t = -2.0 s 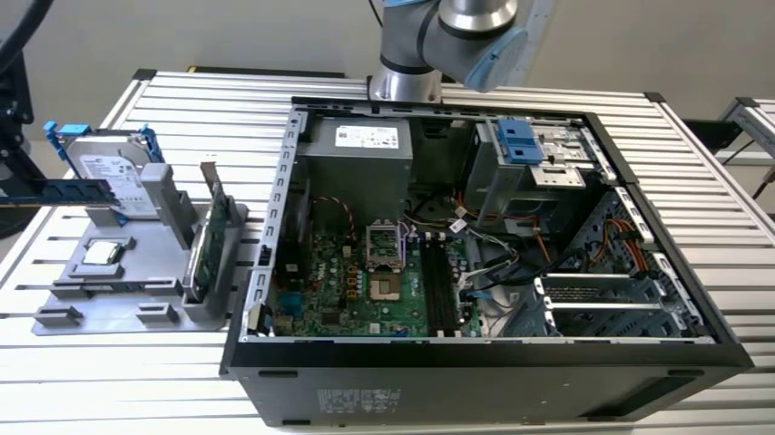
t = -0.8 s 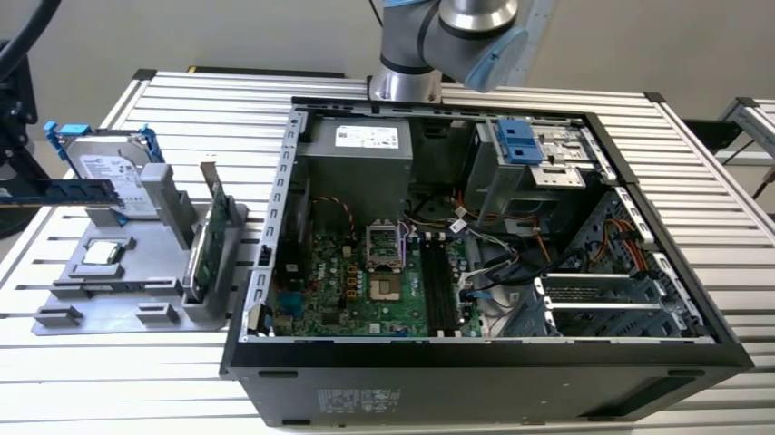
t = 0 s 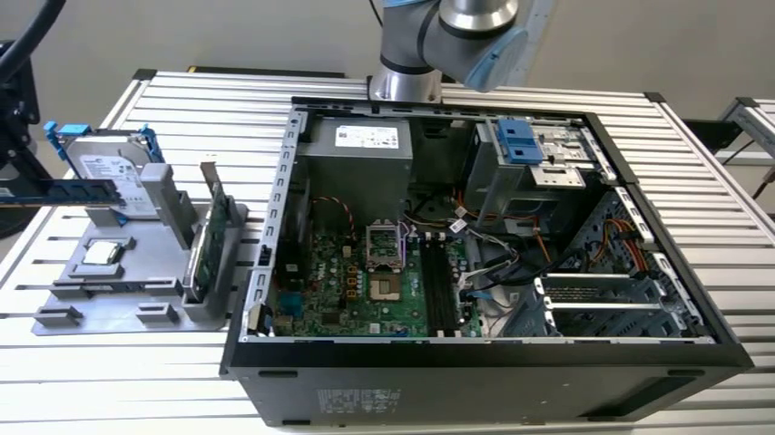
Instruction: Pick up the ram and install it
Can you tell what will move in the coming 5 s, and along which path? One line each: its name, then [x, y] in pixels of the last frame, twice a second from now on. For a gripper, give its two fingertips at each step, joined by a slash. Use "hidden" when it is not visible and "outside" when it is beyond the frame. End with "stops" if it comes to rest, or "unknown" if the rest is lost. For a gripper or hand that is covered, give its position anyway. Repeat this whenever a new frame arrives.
blue RAM stick: [29, 192] [31, 192] [33, 192] [34, 192] [36, 192] [37, 192] [39, 192] [48, 192] [58, 192] [64, 192] [70, 192]
gripper: [39, 191]/[39, 191] [41, 191]/[41, 191] [43, 191]/[43, 191] [44, 191]/[44, 191] [46, 191]/[46, 191] [46, 191]/[46, 191] [49, 191]/[49, 191] [59, 191]/[59, 191] [70, 190]/[70, 190] [77, 190]/[77, 190] [83, 190]/[83, 190]

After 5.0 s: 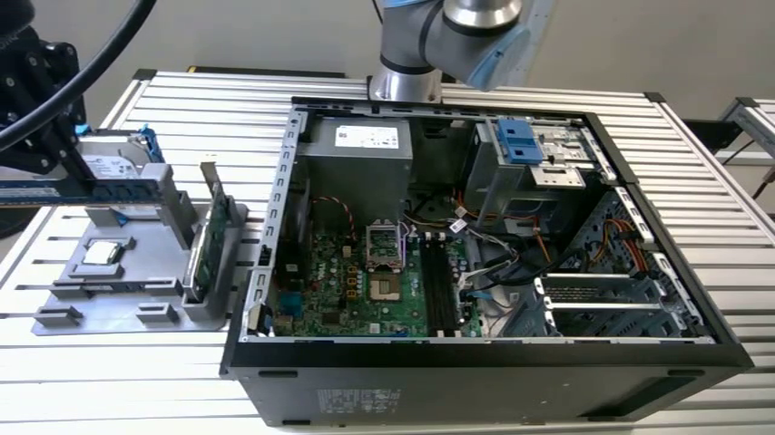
blue RAM stick: [70, 192] [76, 192] [82, 192] [87, 192] [92, 192] [102, 192] [114, 192] [125, 192] [136, 192] [146, 192] [154, 192]
gripper: [83, 190]/[83, 190] [88, 190]/[88, 190] [93, 190]/[93, 190] [98, 190]/[98, 190] [104, 190]/[104, 190] [114, 190]/[114, 190] [127, 190]/[127, 190] [138, 190]/[138, 190] [148, 190]/[148, 190] [159, 190]/[159, 190] [168, 190]/[168, 190]

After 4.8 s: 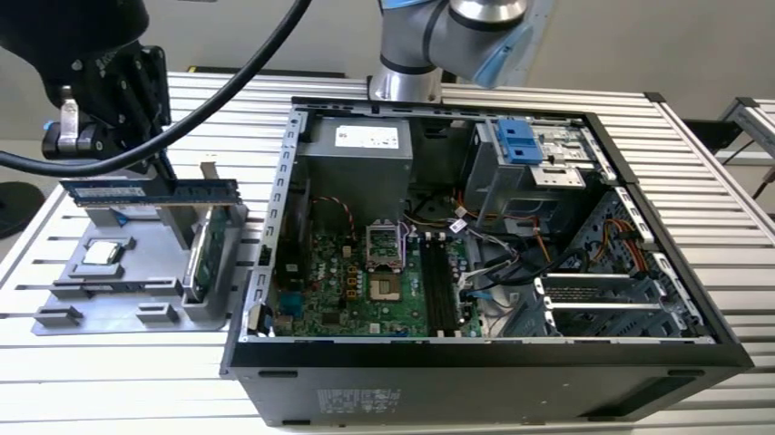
blue RAM stick: [151, 192] [159, 192] [166, 192] [174, 192] [181, 192] [188, 192] [195, 192] [201, 192] [207, 192] [214, 192] [220, 192]
gripper: [165, 190]/[165, 190] [174, 190]/[174, 190] [181, 190]/[181, 190] [188, 190]/[188, 190] [194, 190]/[194, 190] [201, 190]/[201, 190] [208, 190]/[208, 190] [215, 190]/[215, 190] [222, 190]/[222, 190] [228, 190]/[228, 190] [235, 190]/[235, 190]

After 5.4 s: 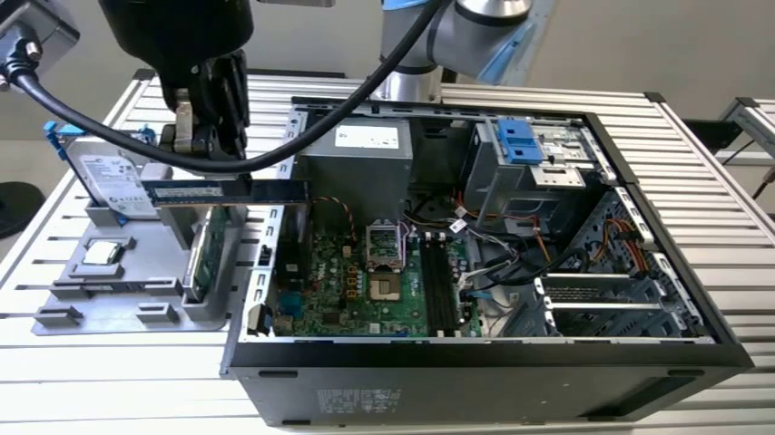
blue RAM stick: [225, 192] [232, 192] [239, 192] [247, 192] [254, 192] [262, 192] [269, 192] [276, 192] [282, 192] [288, 192] [294, 192]
gripper: [240, 190]/[240, 190] [247, 190]/[247, 190] [254, 190]/[254, 190] [261, 190]/[261, 190] [268, 190]/[268, 190] [275, 190]/[275, 190] [282, 191]/[282, 191] [289, 191]/[289, 191] [293, 191]/[293, 191] [299, 190]/[299, 190] [304, 191]/[304, 191]

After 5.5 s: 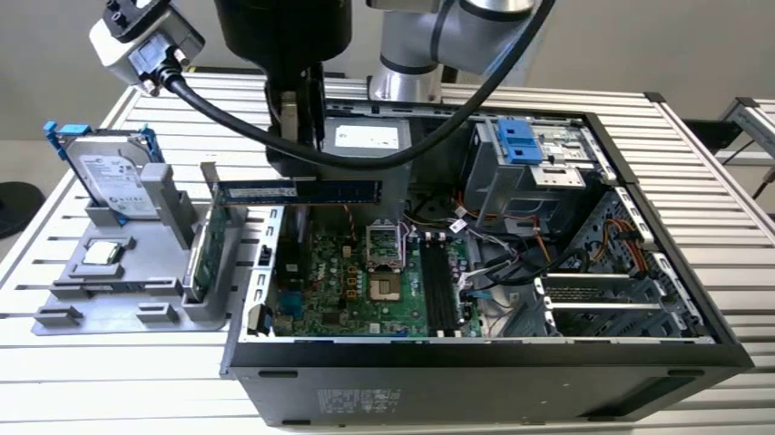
blue RAM stick: [300, 192] [307, 192] [314, 192] [321, 192] [328, 192] [334, 192] [341, 192] [348, 192] [354, 191] [360, 191] [366, 191]
gripper: [311, 190]/[311, 190] [319, 190]/[319, 190] [326, 190]/[326, 190] [333, 190]/[333, 190] [340, 190]/[340, 190] [346, 190]/[346, 190] [353, 190]/[353, 190] [359, 190]/[359, 190] [365, 190]/[365, 190] [371, 190]/[371, 190] [378, 190]/[378, 190]

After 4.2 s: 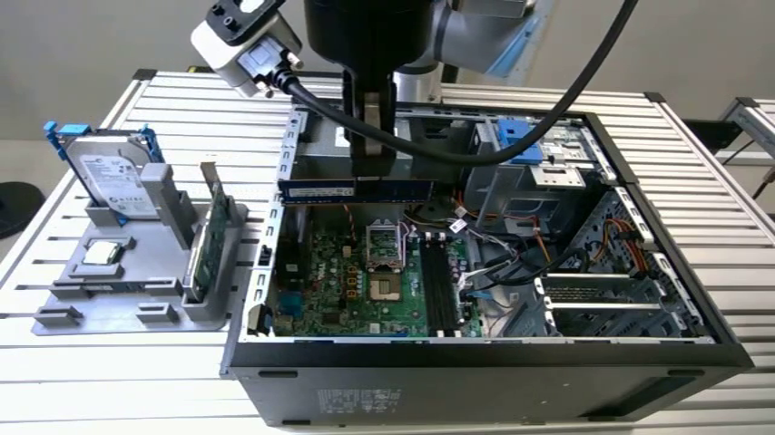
blue RAM stick: [356, 191] [362, 191] [369, 191] [376, 191] [383, 191] [388, 191] [393, 191] [398, 191] [404, 191] [409, 191] [415, 191]
gripper: [368, 190]/[368, 190] [374, 190]/[374, 190] [380, 190]/[380, 190] [387, 190]/[387, 190] [393, 190]/[393, 190] [399, 190]/[399, 190] [404, 190]/[404, 190] [409, 190]/[409, 190] [413, 190]/[413, 190] [418, 190]/[418, 190] [424, 190]/[424, 190]

